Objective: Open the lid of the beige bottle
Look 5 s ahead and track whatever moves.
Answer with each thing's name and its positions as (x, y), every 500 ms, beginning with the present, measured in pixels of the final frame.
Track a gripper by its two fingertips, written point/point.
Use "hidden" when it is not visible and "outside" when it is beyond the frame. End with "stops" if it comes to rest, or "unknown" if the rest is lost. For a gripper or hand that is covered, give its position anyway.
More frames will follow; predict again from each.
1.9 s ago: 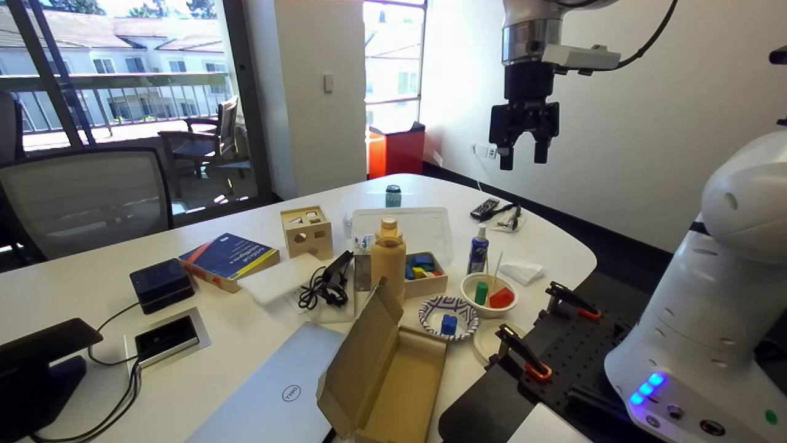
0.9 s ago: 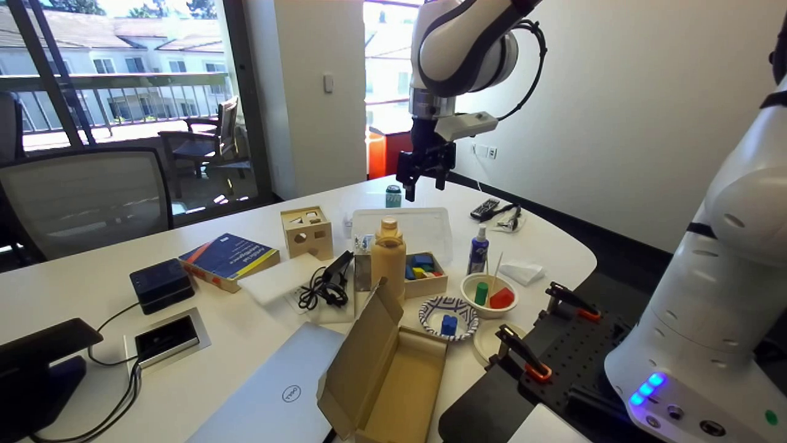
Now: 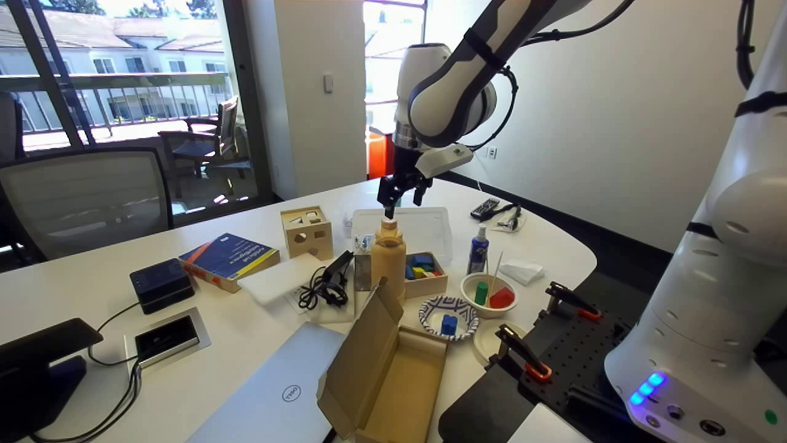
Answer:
gripper: (415, 204)/(390, 216) (409, 205)/(384, 216) (401, 207)/(376, 219) (401, 213)/(377, 224) (395, 222)/(383, 228) stops

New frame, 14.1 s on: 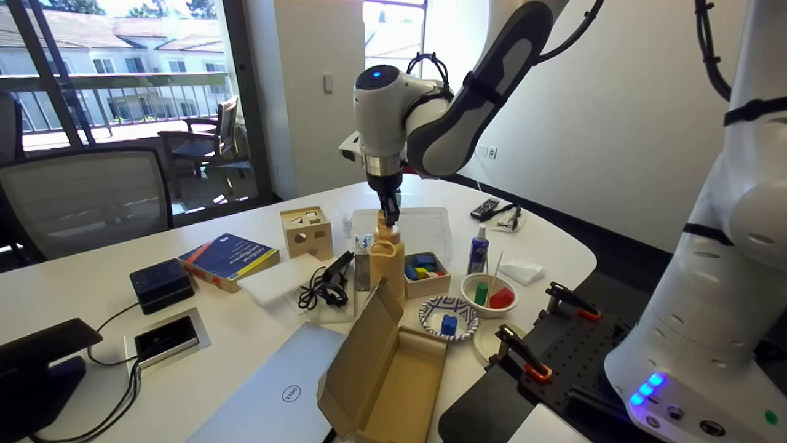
beige bottle lid: (384, 223) (384, 227) (385, 232) (385, 235) (385, 236) (385, 237) (386, 240) (386, 243) (386, 245) hidden hidden

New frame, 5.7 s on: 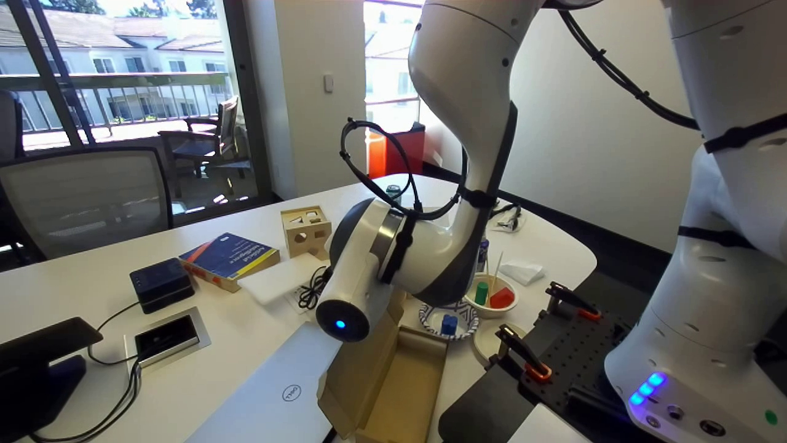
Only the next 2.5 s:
gripper: (394, 221)/(396, 239) (390, 224)/(392, 242) (387, 214)/(389, 241) (382, 208)/(385, 244) (385, 201)/(379, 239) (396, 165)/(382, 198)

